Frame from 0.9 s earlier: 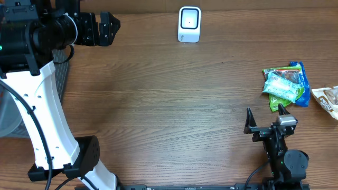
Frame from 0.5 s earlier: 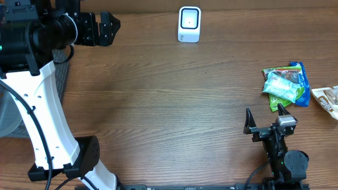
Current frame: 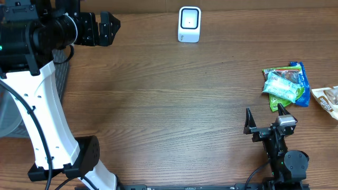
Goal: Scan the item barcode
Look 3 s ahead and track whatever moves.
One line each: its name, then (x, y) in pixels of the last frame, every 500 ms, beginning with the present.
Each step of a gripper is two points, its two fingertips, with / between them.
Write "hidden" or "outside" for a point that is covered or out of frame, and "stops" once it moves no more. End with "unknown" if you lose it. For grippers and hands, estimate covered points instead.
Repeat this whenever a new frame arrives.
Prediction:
robot's left gripper: (85, 22)/(117, 24) (82, 32)/(115, 33) (90, 65)/(122, 71) (101, 105)/(130, 111) (101, 108)/(130, 114) stops

